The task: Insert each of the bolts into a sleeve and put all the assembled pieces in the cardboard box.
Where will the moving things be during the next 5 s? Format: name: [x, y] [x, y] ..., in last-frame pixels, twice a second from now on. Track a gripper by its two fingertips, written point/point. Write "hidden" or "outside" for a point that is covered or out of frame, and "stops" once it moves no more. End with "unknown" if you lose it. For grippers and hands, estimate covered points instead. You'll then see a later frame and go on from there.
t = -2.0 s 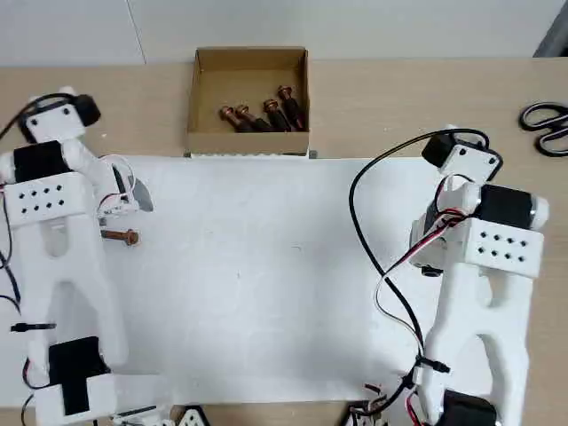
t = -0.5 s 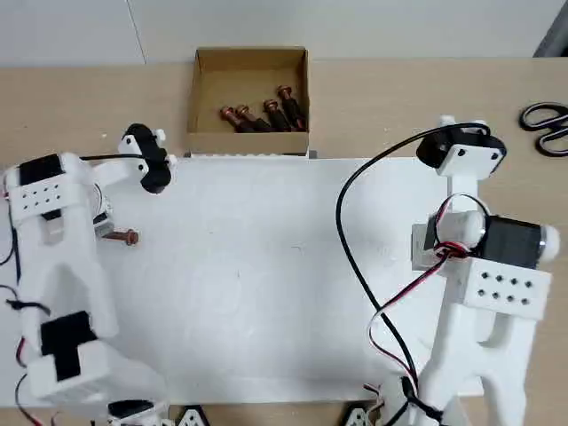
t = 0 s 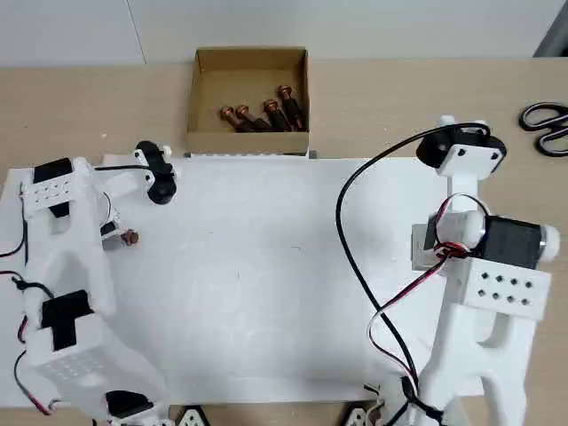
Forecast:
copper bolt: [116, 236] [116, 236] [113, 225] [127, 203] [141, 180] [168, 176] [199, 207] [202, 229] [208, 231] [229, 242] [238, 247]
black sleeve: hidden hidden hidden hidden hidden [411, 251] [354, 257] [296, 276] [289, 291] [276, 298] [273, 294]
white paper sheet: [225, 279] [225, 278] [228, 265] [227, 267] stops
left gripper: [113, 222]/[114, 249] [115, 226]/[116, 251] [117, 218]/[120, 232] [129, 194]/[135, 204] [140, 169]/[151, 177] [163, 164]/[176, 168] [189, 191]/[205, 190] [187, 212]/[206, 207] [192, 221]/[212, 214] [214, 232]/[234, 225] [223, 236]/[243, 230]
right gripper: [425, 246]/[443, 248] [425, 246]/[443, 248] [425, 246]/[443, 248] [421, 250]/[439, 251] [417, 255]/[435, 254] [402, 256]/[421, 255] [343, 263]/[364, 258] [284, 282]/[305, 271] [278, 297]/[300, 286] [265, 304]/[287, 292] [262, 300]/[284, 288]

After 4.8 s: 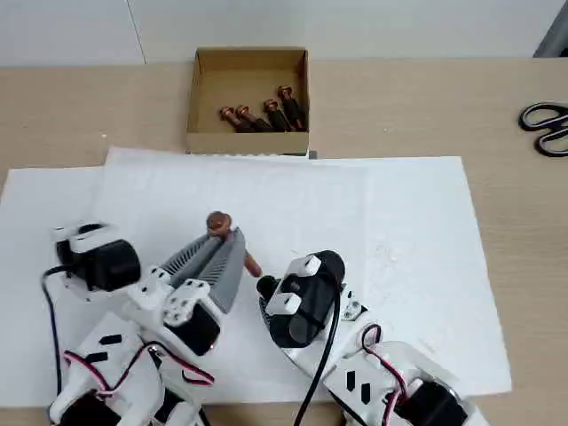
copper bolt: [233, 244] [245, 251] [246, 259] [257, 279] [268, 288] [296, 274] [327, 254] [368, 241] [382, 235] [374, 203] [358, 131]
black sleeve: [273, 294] [273, 294] [271, 289] [272, 289] [274, 292] [299, 277] [329, 258] [370, 245] [383, 239] [375, 208] [359, 135]
left gripper: [219, 234]/[239, 228] [230, 238]/[249, 233] [231, 248]/[250, 242] [246, 268]/[264, 264] [249, 270]/[278, 292] [194, 253]/[220, 270] [124, 231]/[145, 235] [116, 219]/[131, 220] [136, 222]/[150, 222] stops
right gripper: [262, 300]/[284, 288] [262, 300]/[284, 288] [259, 296]/[281, 284] [262, 297]/[283, 284] [264, 299]/[285, 286] [287, 280]/[309, 270] [315, 256]/[338, 249] [354, 238]/[378, 237] [366, 230]/[392, 232] [359, 203]/[383, 202] [346, 136]/[368, 133]

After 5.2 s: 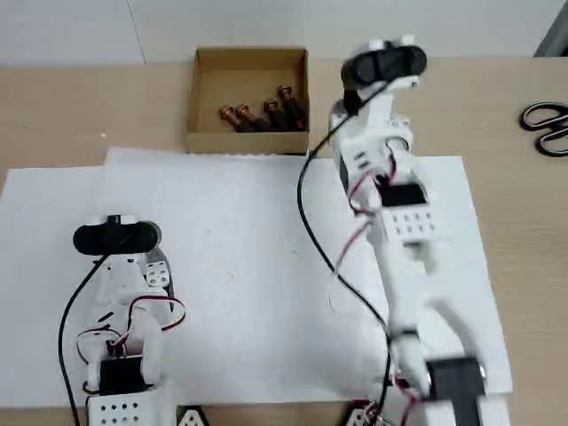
copper bolt: [351, 96] [301, 77] [292, 99] [295, 104] stops
black sleeve: [352, 100] [302, 80] [293, 101] [296, 106] stops
right gripper: [341, 103]/[362, 99] [291, 80]/[311, 75] [283, 103]/[303, 98] [283, 99]/[311, 93] [329, 126]/[356, 123] [376, 161]/[401, 162] [413, 226]/[435, 231] [403, 265]/[423, 267] [395, 279]/[408, 280] [393, 283]/[405, 284] [392, 288]/[402, 288]

